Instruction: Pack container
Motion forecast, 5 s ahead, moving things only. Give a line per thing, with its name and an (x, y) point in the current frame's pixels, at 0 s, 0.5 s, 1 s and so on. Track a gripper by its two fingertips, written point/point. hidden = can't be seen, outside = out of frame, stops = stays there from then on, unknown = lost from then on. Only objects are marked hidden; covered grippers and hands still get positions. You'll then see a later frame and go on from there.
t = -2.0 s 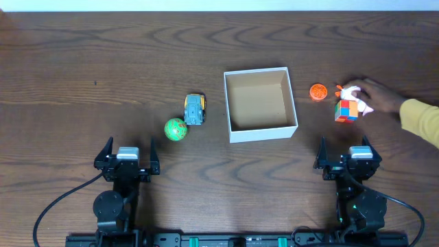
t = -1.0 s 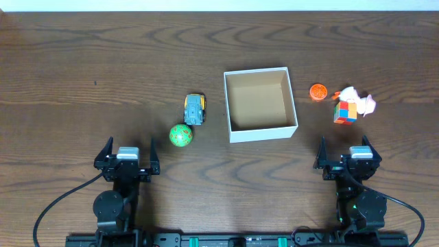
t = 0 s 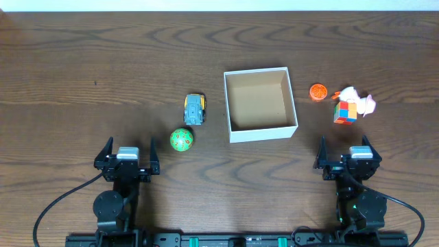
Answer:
robot's right gripper: (322, 137)/(361, 136) (322, 137)/(361, 136) (322, 137)/(361, 136) (317, 135)/(357, 131) (327, 115)/(372, 108) (309, 94)/(345, 80) (349, 97)/(385, 107) (340, 97)/(373, 107) (331, 106)/(362, 115) (332, 106)/(357, 113) (335, 107)/(359, 114)

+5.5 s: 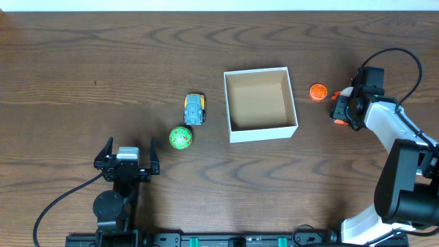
multicoloured puzzle cube: (345, 113) (344, 111) hidden hidden hidden (267, 88) (276, 87) (274, 91) (276, 89) hidden (276, 89)
robot's right gripper: (337, 110)/(356, 116) (338, 109)/(353, 114) (321, 70)/(337, 72) (265, 57)/(282, 54) (251, 84)/(265, 81) (260, 87)/(275, 85) (269, 83)/(284, 82) (264, 82)/(288, 82) (249, 72)/(276, 70) (196, 83)/(227, 73) (195, 88)/(228, 76)

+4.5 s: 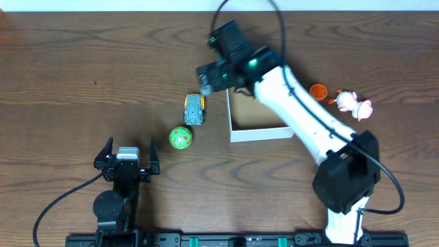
white and pink toy duck: (353, 104) (353, 104) (353, 104) (353, 104) (353, 104) (353, 104) (353, 104) (353, 105) (353, 105) (341, 100) (312, 86)
robot's right gripper: (196, 83)/(227, 73) (195, 88)/(228, 76) (278, 75)/(313, 75) (310, 73)/(348, 67) (333, 84)/(370, 81) (328, 102)/(361, 93) (342, 104)/(373, 94) (335, 108)/(364, 99) (337, 107)/(359, 100) (349, 103)/(349, 103) (347, 96)/(347, 96)

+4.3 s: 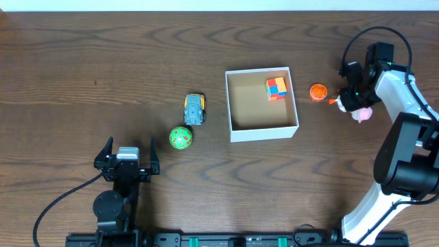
white and pink toy duck: (353, 106) (324, 91) (294, 77) (265, 63) (254, 70) (249, 75) (248, 80) (248, 89) (248, 99) (248, 102) (248, 102)
robot's right gripper: (347, 104)/(352, 103) (348, 104)/(348, 104) (325, 70)/(325, 70) (262, 59)/(262, 59) (249, 66)/(250, 66) (247, 76)/(249, 74) (246, 79)/(251, 73) (240, 85)/(258, 66) (264, 61)/(299, 48) (324, 64)/(364, 63) (312, 85)/(346, 83)

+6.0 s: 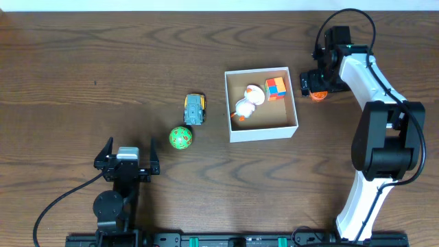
orange round toy: (318, 92) (318, 92) (318, 92) (318, 92) (318, 92) (318, 92) (318, 92) (318, 92) (317, 92) (317, 93) (321, 76)
robot's right gripper: (305, 90)/(335, 87) (303, 91)/(332, 88) (303, 90)/(332, 88) (302, 90)/(332, 87) (302, 87)/(332, 86) (301, 92)/(330, 90) (302, 92)/(329, 91) (305, 92)/(325, 92) (308, 92)/(323, 92) (308, 93)/(323, 93) (312, 75)/(328, 75)

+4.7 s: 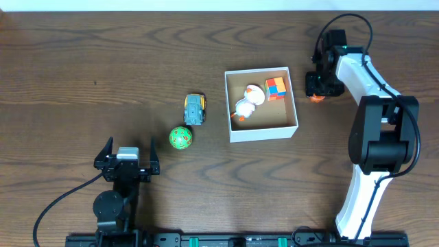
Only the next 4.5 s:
orange round toy: (317, 93) (314, 69) (276, 64) (268, 67) (269, 76) (272, 81) (277, 81) stops
robot's right gripper: (309, 93)/(324, 93) (307, 62)/(323, 61) (261, 63)/(276, 59) (258, 71)/(273, 66) (259, 77)/(274, 72) (261, 84)/(276, 79) (269, 81)/(285, 77) (267, 81)/(286, 76) (260, 74)/(280, 69) (260, 49)/(290, 40)

